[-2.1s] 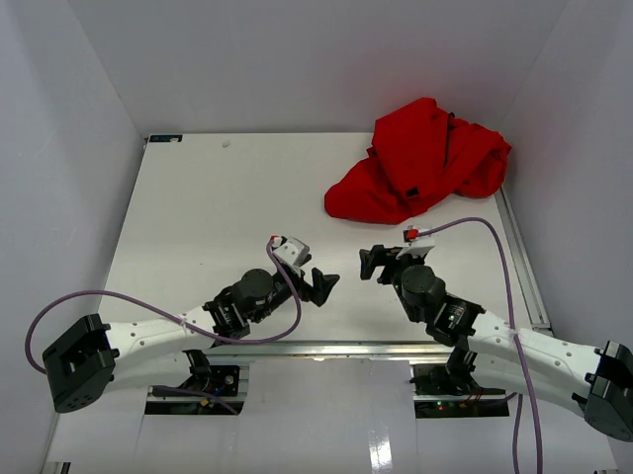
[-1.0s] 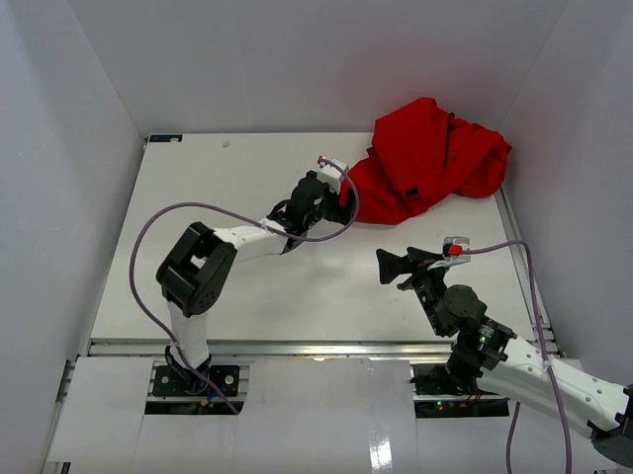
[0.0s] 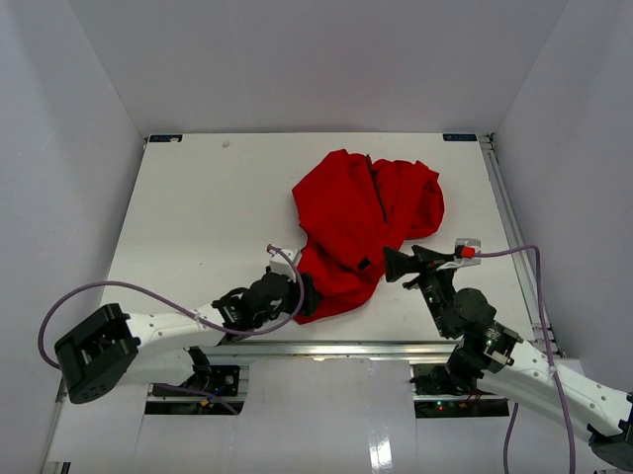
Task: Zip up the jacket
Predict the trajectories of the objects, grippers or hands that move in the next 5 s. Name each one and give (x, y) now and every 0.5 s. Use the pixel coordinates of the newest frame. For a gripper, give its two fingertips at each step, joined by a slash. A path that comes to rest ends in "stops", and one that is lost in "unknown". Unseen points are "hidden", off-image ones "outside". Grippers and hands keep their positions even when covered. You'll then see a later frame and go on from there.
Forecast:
red jacket: (360, 224) (359, 227) (357, 229) (352, 229) (341, 227) (341, 228) (333, 236) (326, 243) stops
robot's left gripper: (300, 287)/(320, 293) (307, 235)/(337, 240) (332, 219)/(361, 224) (271, 187)/(271, 187) (212, 205)/(236, 196) (270, 204)/(294, 202) (289, 226)/(289, 226) (244, 250)/(244, 250) (238, 248)/(262, 241) (238, 237)/(263, 232) (265, 231)/(286, 231)
robot's right gripper: (384, 246)/(411, 246) (383, 247)/(410, 246) (381, 248)/(408, 247) (378, 250)/(405, 247) (374, 252)/(402, 250) (357, 249)/(387, 250) (356, 292)/(374, 293) (415, 240)/(416, 240) (363, 250)/(390, 250) (342, 301)/(367, 296) (374, 294)/(374, 294)

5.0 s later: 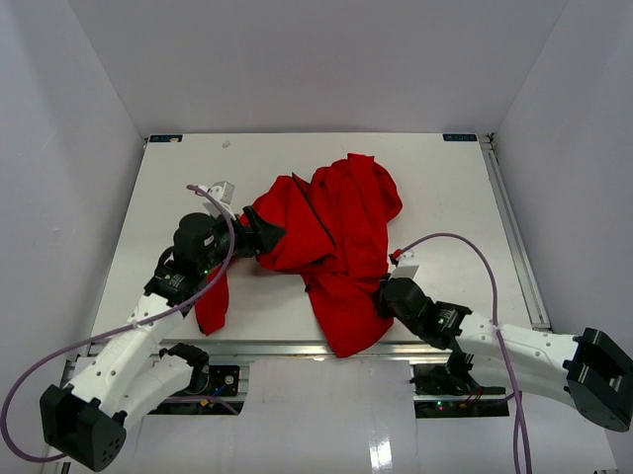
red jacket: (322, 244) (324, 240) (328, 238) (329, 240) (330, 240) (330, 241) (332, 247) (333, 253) stops
robot's left gripper: (263, 231)/(284, 230) (263, 253)/(263, 253) (225, 255)/(225, 255) (209, 236)/(235, 224) (246, 218)/(268, 214) (269, 256)/(282, 254) (247, 253)/(247, 253) (251, 242)/(270, 238) (299, 244)/(320, 246) (313, 251)/(330, 253) (306, 253)/(310, 254)
robot's right gripper: (372, 295)/(372, 295) (401, 266)/(401, 266) (427, 258)/(427, 258) (417, 251)/(436, 256) (354, 231)/(380, 225) (322, 240)/(342, 231) (356, 260)/(356, 260) (358, 275)/(358, 275) stops

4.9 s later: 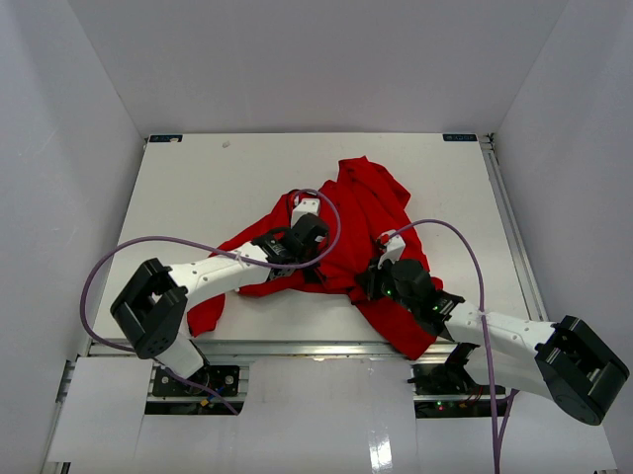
robot's left gripper: (306, 254)/(312, 254) (320, 258)/(320, 258) (320, 256)/(320, 256) (324, 256)/(324, 256) (328, 255)/(328, 255) (328, 257)/(328, 257) (330, 259)/(330, 259) (326, 260)/(335, 268) (324, 265)/(332, 270) (315, 270)/(325, 273) (327, 276)/(327, 276)
robot's right gripper: (355, 276)/(355, 276) (356, 279)/(356, 279) (347, 280)/(359, 274) (347, 280)/(356, 273) (347, 275)/(361, 265) (344, 270)/(355, 260) (334, 278)/(339, 273) (334, 276)/(334, 276) (329, 278)/(329, 278) stops

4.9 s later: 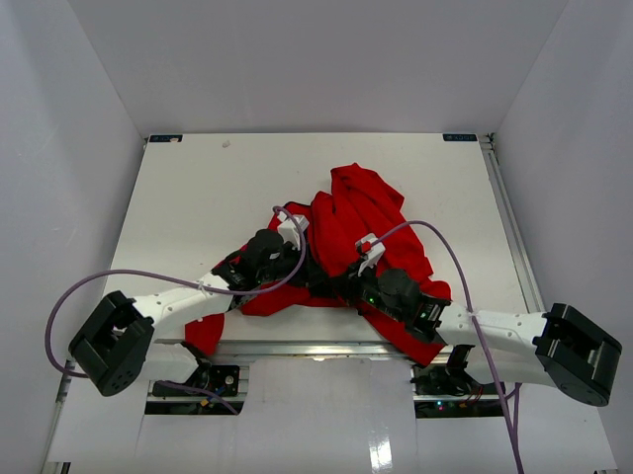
robot's left gripper: (321, 274)/(328, 275) (324, 275)/(324, 275) (326, 276)/(326, 276) (329, 278)/(329, 278) (328, 279)/(328, 279) (328, 280)/(328, 280) (327, 281)/(327, 281) (326, 281)/(327, 283) (314, 282)/(322, 292) (319, 296)/(325, 305) (322, 295)/(327, 303)
robot's right gripper: (328, 279)/(328, 279) (325, 287)/(333, 281) (325, 299)/(336, 289) (323, 300)/(330, 292) (324, 299)/(325, 297) (324, 301)/(325, 298) (323, 303)/(325, 300) (324, 302)/(324, 302) (327, 296)/(327, 296) (326, 286)/(326, 286) (326, 285)/(326, 285)

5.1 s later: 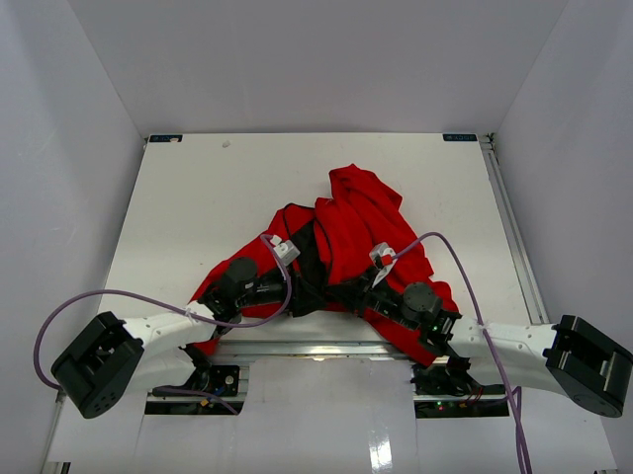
robot's left gripper: (322, 294)/(328, 303) (326, 298)/(327, 298) (328, 301)/(328, 301) (317, 298)/(324, 305) (279, 291)/(296, 289) (277, 292)/(295, 287) (267, 291)/(278, 287) (274, 278)/(279, 275) (286, 291)/(299, 284) (288, 296)/(302, 290) (287, 299)/(298, 294)
robot's right gripper: (326, 286)/(326, 286) (325, 286)/(325, 286) (325, 286)/(325, 286) (330, 283)/(330, 283) (341, 279)/(341, 279) (346, 280)/(346, 280) (351, 280)/(351, 280) (356, 278)/(356, 278) stops

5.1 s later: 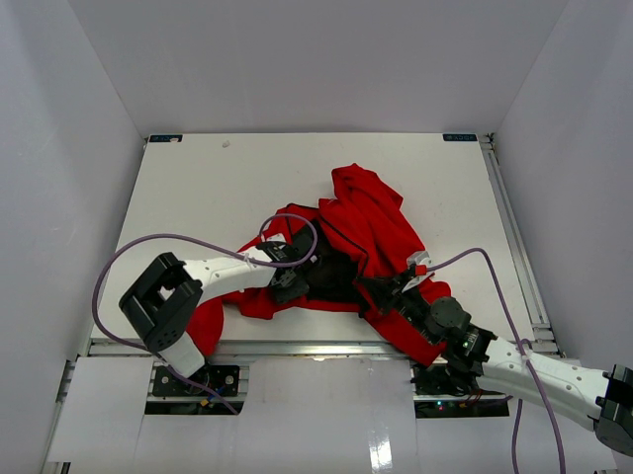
robot's left gripper: (287, 299)/(298, 294) (293, 297)/(293, 297) (283, 301)/(283, 301) (289, 290)/(289, 290) (272, 292)/(272, 292) (265, 281)/(265, 281) (267, 273)/(267, 273) (258, 295)/(258, 295) (263, 299)/(279, 297) (275, 292)/(296, 290) (282, 304)/(300, 301)
robot's right gripper: (361, 277)/(361, 277) (361, 277)/(361, 277) (361, 277)/(361, 277) (357, 281)/(357, 281) (337, 289)/(337, 289) (335, 291)/(335, 291) (334, 292)/(334, 292) (333, 291)/(333, 291) (335, 288)/(335, 288) (338, 285)/(338, 285) (345, 285)/(345, 285)

